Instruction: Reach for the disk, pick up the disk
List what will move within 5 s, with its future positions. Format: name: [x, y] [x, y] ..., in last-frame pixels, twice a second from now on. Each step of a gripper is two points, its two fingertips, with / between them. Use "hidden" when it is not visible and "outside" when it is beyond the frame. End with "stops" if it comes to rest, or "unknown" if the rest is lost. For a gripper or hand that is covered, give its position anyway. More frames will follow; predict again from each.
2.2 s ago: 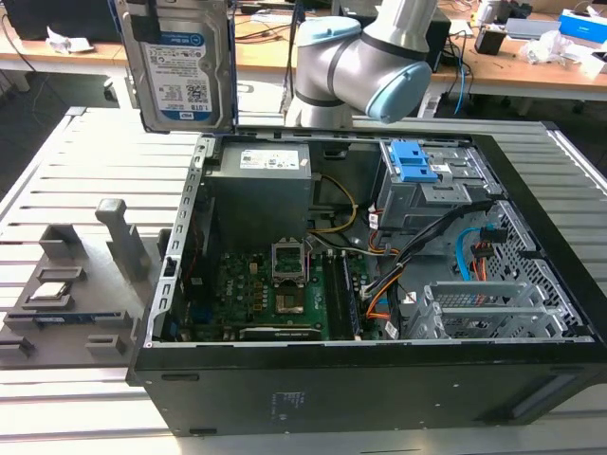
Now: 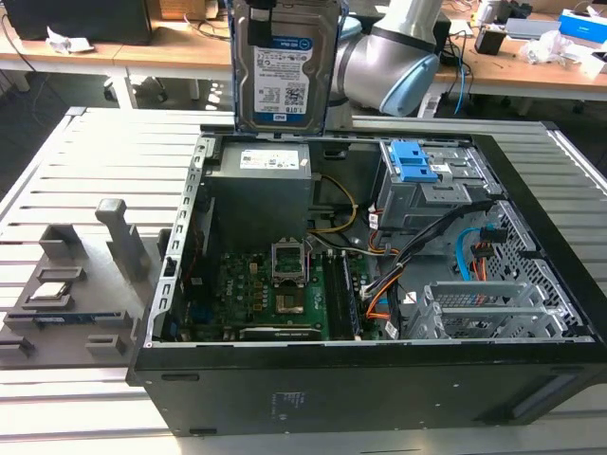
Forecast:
hard disk in blue caddy: [283, 65] [309, 66] [335, 67] [361, 68] [387, 70] [413, 71] [438, 72] [464, 73] [475, 77] [483, 83] [490, 88]
gripper: [261, 16]/[260, 26] [285, 17]/[286, 27] [316, 18]/[319, 29] [346, 19]/[349, 30] [381, 21]/[386, 31] [413, 22]/[419, 33] [441, 24]/[449, 34] [461, 24]/[470, 35] [476, 25]/[486, 35] [478, 27]/[488, 37] [485, 35]/[495, 46]

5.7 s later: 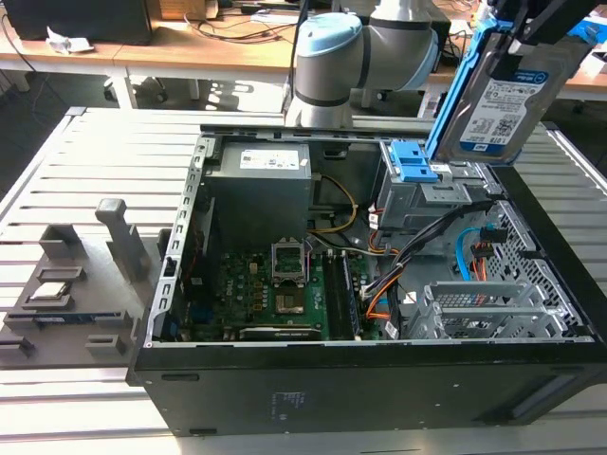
hard disk in blue caddy: [501, 96] [508, 106] [513, 115] [514, 121] [520, 132] [526, 144] [535, 159] [543, 173] [547, 184] [552, 199] [555, 210]
gripper: [495, 47]/[506, 59] [502, 56]/[514, 70] [507, 63]/[519, 78] [511, 71]/[524, 86] [517, 80]/[531, 96] [526, 92]/[541, 110] [534, 103]/[551, 122] [544, 115]/[561, 137] [554, 128]/[573, 152] [566, 144]/[587, 170] [563, 156]/[583, 182]

